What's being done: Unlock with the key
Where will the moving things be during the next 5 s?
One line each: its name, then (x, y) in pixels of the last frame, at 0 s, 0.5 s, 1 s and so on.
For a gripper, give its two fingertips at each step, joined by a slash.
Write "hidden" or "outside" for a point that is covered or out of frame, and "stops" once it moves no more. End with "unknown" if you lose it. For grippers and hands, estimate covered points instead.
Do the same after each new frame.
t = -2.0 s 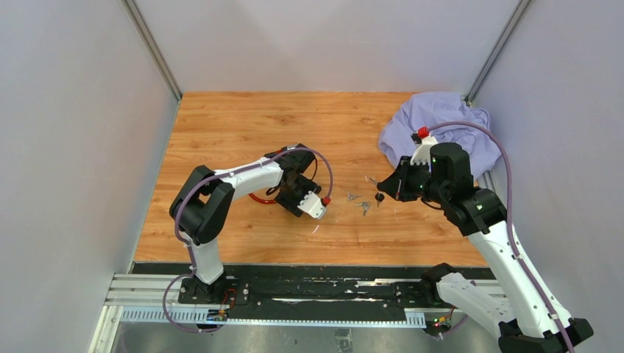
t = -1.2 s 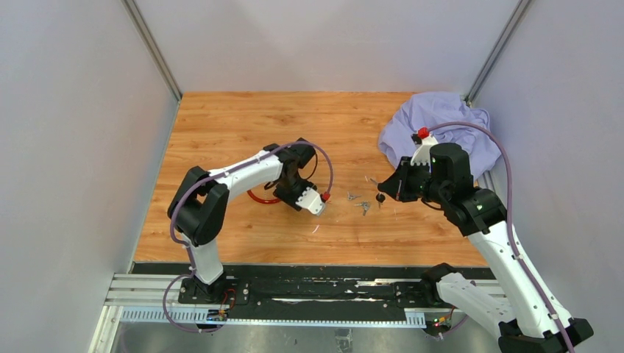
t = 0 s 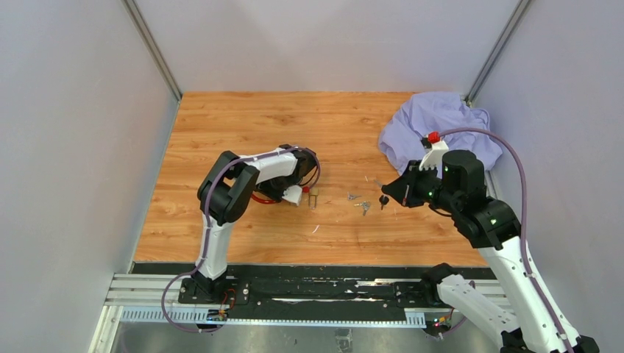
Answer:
robot's left gripper: (252, 176)/(248, 187) (256, 173)/(247, 196) (236, 129)/(242, 157) (209, 131)/(228, 152) (241, 172)/(238, 197) (249, 179)/(240, 195) (248, 186)/(246, 189) (250, 191)/(249, 192) (254, 192)/(253, 193) (257, 201)/(257, 202) (232, 201)/(232, 202)

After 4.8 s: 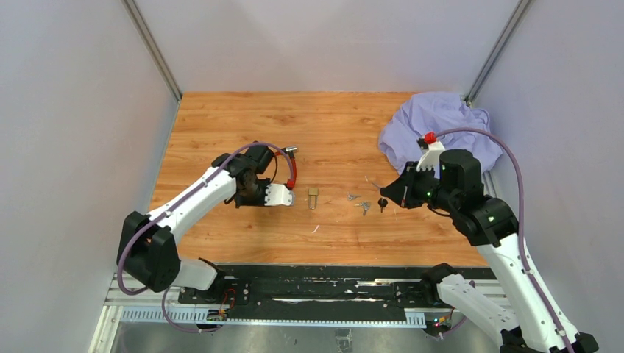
robot's left gripper: (246, 201)/(246, 202) (229, 209)/(228, 210) (232, 216)/(232, 217) (241, 215)/(238, 223) (244, 210)/(236, 230) (246, 206)/(236, 226) (248, 209)/(242, 220) (245, 194)/(240, 209) (245, 198)/(233, 214) (252, 211)/(240, 226) (254, 221)/(239, 236)

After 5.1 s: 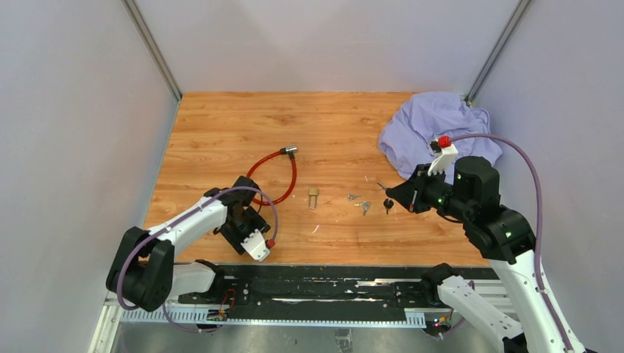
orange and black padlock: hidden hidden hidden (261, 176) (269, 176) (260, 156) (264, 159) (272, 168) stops
black-headed keys on a ring: (387, 197) (386, 196) (385, 195) (385, 193) (381, 190) (350, 180) (325, 178) (300, 179) (297, 181) stops
robot's left gripper: (253, 222)/(238, 236) (257, 220)/(240, 231) (255, 225)/(243, 233) (271, 187)/(263, 198) (279, 183)/(278, 193) (266, 142)/(271, 159) (261, 148)/(266, 165) (273, 158)/(277, 175) stops
robot's right gripper: (388, 191)/(389, 190) (388, 190)/(388, 190) (388, 189)/(388, 189) (387, 186)/(388, 186) (387, 186)/(388, 186) (360, 172)/(360, 172) (306, 166)/(306, 165) (296, 173)/(296, 172) (291, 177)/(292, 177) stops

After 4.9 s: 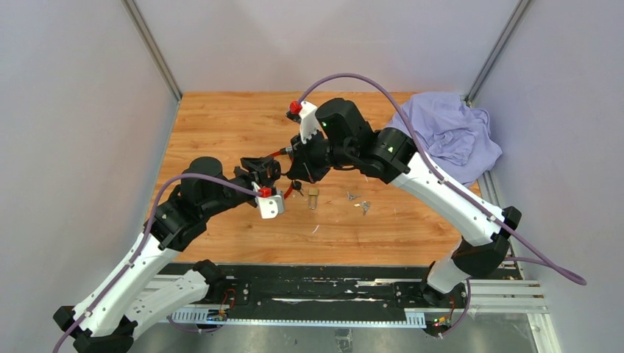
orange and black padlock: (272, 170) (273, 170) (273, 171) (271, 171) hidden hidden hidden hidden hidden hidden (280, 156)
black-headed keys on a ring: (293, 182) (292, 181) (291, 181) (288, 183) (302, 188) (332, 198) (367, 189) (374, 188) (374, 188) (373, 188) (358, 182)
robot's left gripper: (273, 159)/(276, 176) (274, 160)/(277, 176) (274, 159)/(277, 176) (272, 159)/(275, 175) (272, 160)/(274, 177) (284, 182)/(284, 198) (297, 216)/(295, 229) (301, 217)/(295, 237) (298, 215)/(292, 234) (297, 219)/(294, 230) (297, 169)/(295, 183)
robot's right gripper: (289, 175)/(290, 174) (289, 173)/(289, 172) (287, 174)/(287, 174) (283, 175)/(284, 174) (285, 177)/(285, 177) (331, 189)/(332, 188) (375, 180)/(376, 180) (376, 181)/(377, 180) (376, 181)/(377, 180) (375, 181)/(376, 180) (359, 173)/(360, 173)

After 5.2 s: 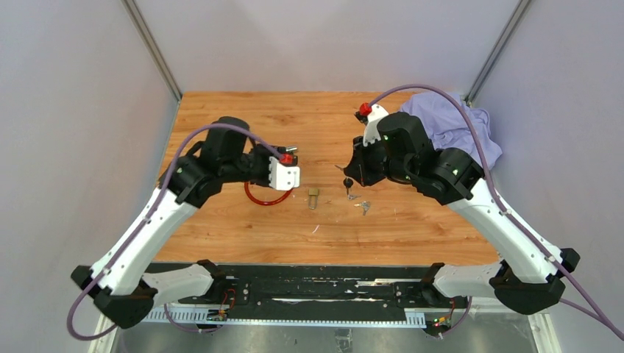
orange and black padlock: (280, 156) (280, 158) (281, 160) (283, 162) (283, 163) (283, 163) (281, 163) (279, 163) (278, 166) (278, 171) (277, 176)
black-headed keys on a ring: (346, 177) (328, 180) (312, 180) (306, 176) (305, 176) (303, 176) (302, 176) (300, 176) (298, 178) (298, 183) (297, 188)
robot's left gripper: (286, 154)/(286, 171) (277, 154)/(278, 170) (279, 150)/(281, 167) (280, 152)/(283, 168) (281, 153)/(283, 169) (280, 153)/(283, 169) (279, 153)/(281, 169) (276, 152)/(278, 168) (277, 160)/(278, 176) (279, 161)/(279, 177) (277, 165)/(276, 179)
robot's right gripper: (347, 170)/(347, 170) (328, 170)/(329, 170) (309, 174)/(309, 173) (304, 169)/(305, 168) (303, 168)/(304, 168) (302, 167)/(302, 167) (300, 168)/(300, 167) (296, 168)/(296, 168) (299, 175)/(299, 175) (300, 178)/(300, 177) (296, 180)/(297, 179)

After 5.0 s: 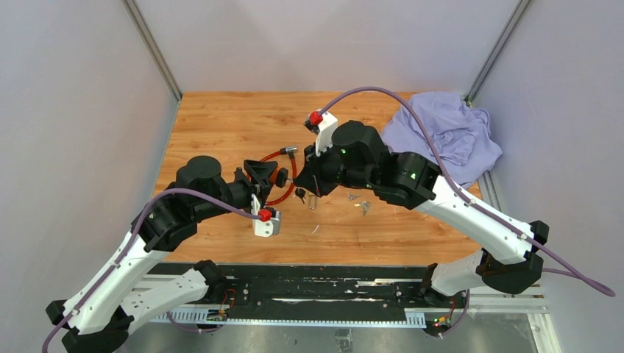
robot's left gripper: (277, 165)/(276, 180) (279, 168)/(278, 183) (279, 163)/(279, 179) (277, 162)/(277, 178) (275, 161)/(275, 177) (273, 162)/(274, 178) (272, 164)/(272, 180) (280, 162)/(280, 178) (279, 161)/(279, 177) (280, 164)/(281, 187) (286, 169)/(286, 198)
robot's right gripper: (296, 180)/(297, 179) (296, 184)/(297, 183) (295, 180)/(295, 180) (293, 179)/(293, 178) (286, 178)/(287, 178) (285, 177)/(286, 176) (282, 178)/(283, 177) (278, 189)/(296, 176) (276, 176)/(281, 172) (281, 182)/(285, 179) (282, 191)/(284, 187)

